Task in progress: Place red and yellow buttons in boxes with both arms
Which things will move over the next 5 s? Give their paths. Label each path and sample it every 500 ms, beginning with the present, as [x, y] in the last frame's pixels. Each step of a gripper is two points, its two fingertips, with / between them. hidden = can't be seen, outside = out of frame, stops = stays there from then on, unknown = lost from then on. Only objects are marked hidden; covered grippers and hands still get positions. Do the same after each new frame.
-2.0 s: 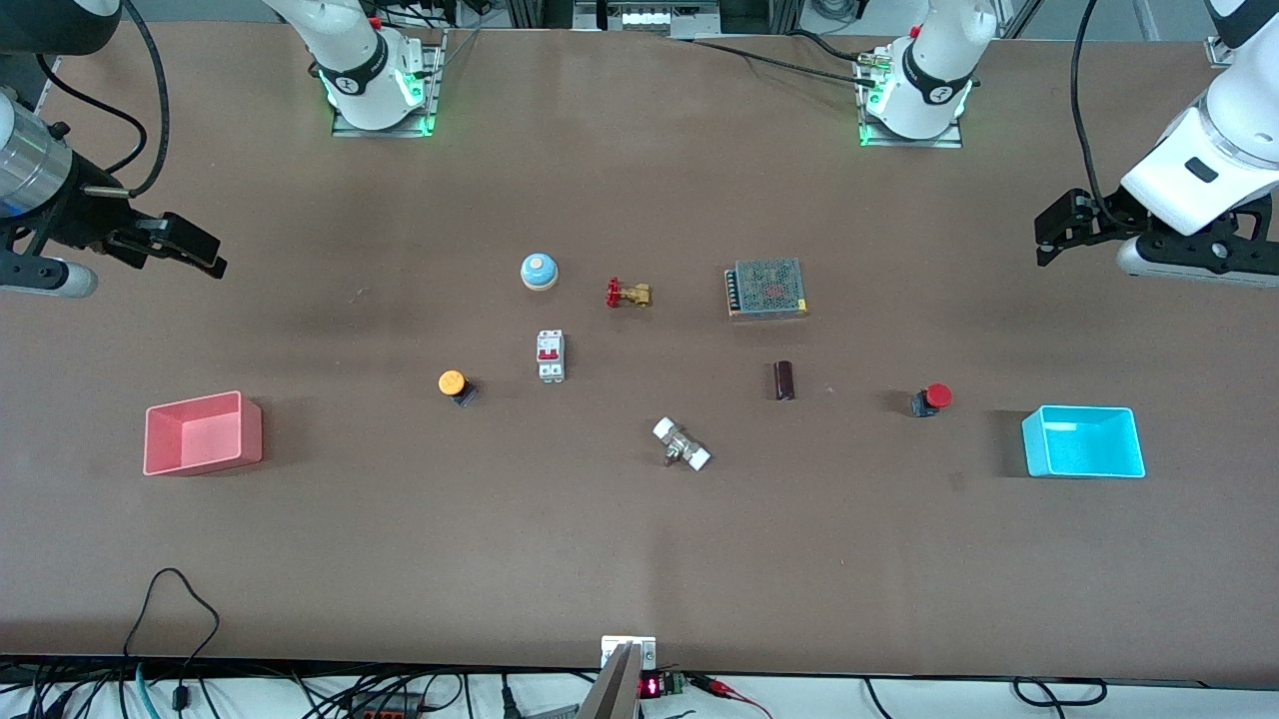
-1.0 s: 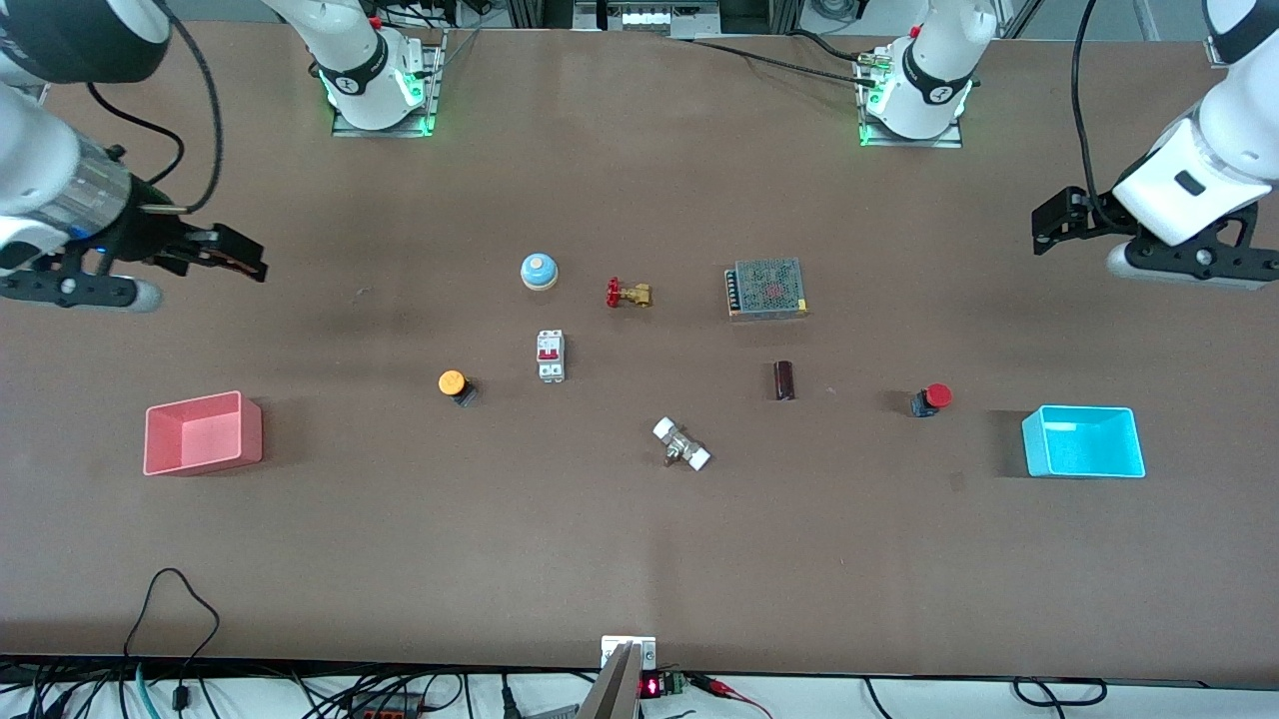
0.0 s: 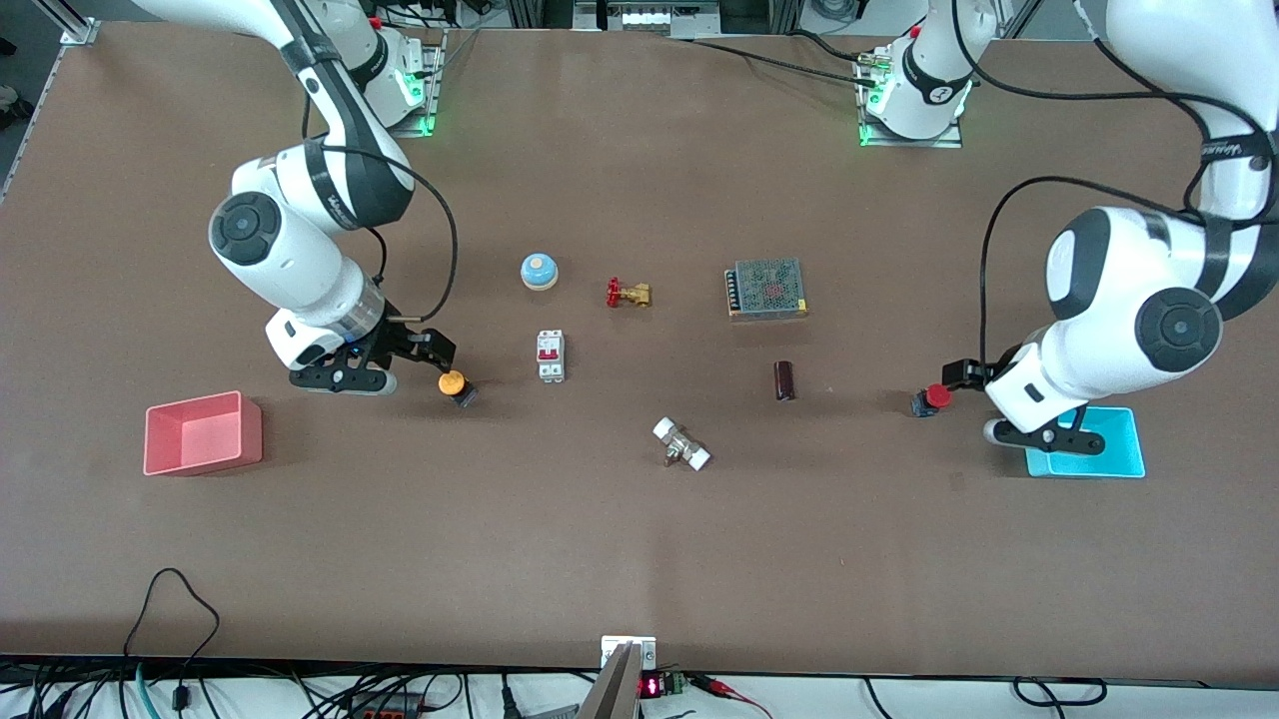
yellow push button: [456, 385] [456, 385] [456, 385] [456, 385] hidden hidden hidden hidden hidden [210, 385] [178, 398]
red push button: [931, 399] [931, 399] hidden hidden hidden hidden hidden hidden hidden [1081, 439] [1081, 439]
robot's left gripper: [951, 384]/[1013, 392] [915, 409]/[971, 416] [904, 401]/[954, 408] [917, 406]/[938, 408] [950, 406]/[972, 410] [1057, 417]/[1082, 423] [1098, 429]/[1122, 433] [1073, 443]/[1096, 447] [1056, 443]/[1078, 446] [1052, 445]/[1107, 454] [1079, 427]/[1138, 437]
robot's right gripper: [389, 365]/[445, 368] [395, 379]/[451, 380] [423, 387]/[476, 385] [424, 393]/[477, 380] [427, 395]/[478, 376] [434, 393]/[477, 376] [445, 391]/[469, 381] [446, 392]/[468, 383] [438, 400]/[460, 391] [297, 387]/[326, 381] [149, 393]/[179, 385]

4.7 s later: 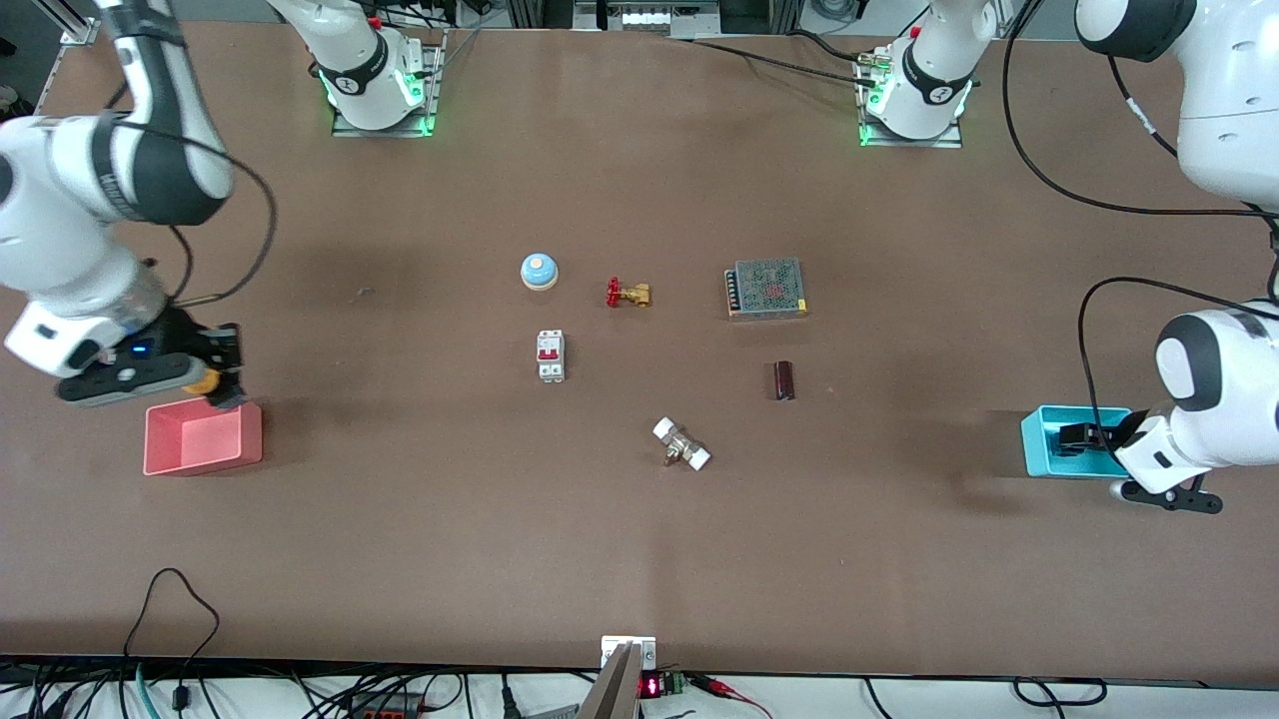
yellow push button: [210, 385] [148, 409] [165, 418] [182, 426] [193, 432] [195, 433] stops
robot's left gripper: [1063, 442]/[1119, 450] [1094, 406]/[1158, 417] [1074, 352]/[1149, 369] [1065, 304]/[1147, 319] [1081, 297]/[1167, 310] [1066, 276]/[1155, 289] [1062, 268]/[1148, 281] [1077, 258]/[1160, 267] [1070, 248]/[1152, 258] stops
robot's right gripper: [203, 387]/[233, 380] [145, 411]/[174, 404] [173, 422]/[198, 417] [181, 428]/[205, 424] [194, 432]/[218, 428] [195, 433]/[219, 429] [196, 433]/[220, 429] [187, 433]/[228, 426] [165, 436]/[221, 428] [134, 408]/[196, 398] [103, 288]/[182, 284]

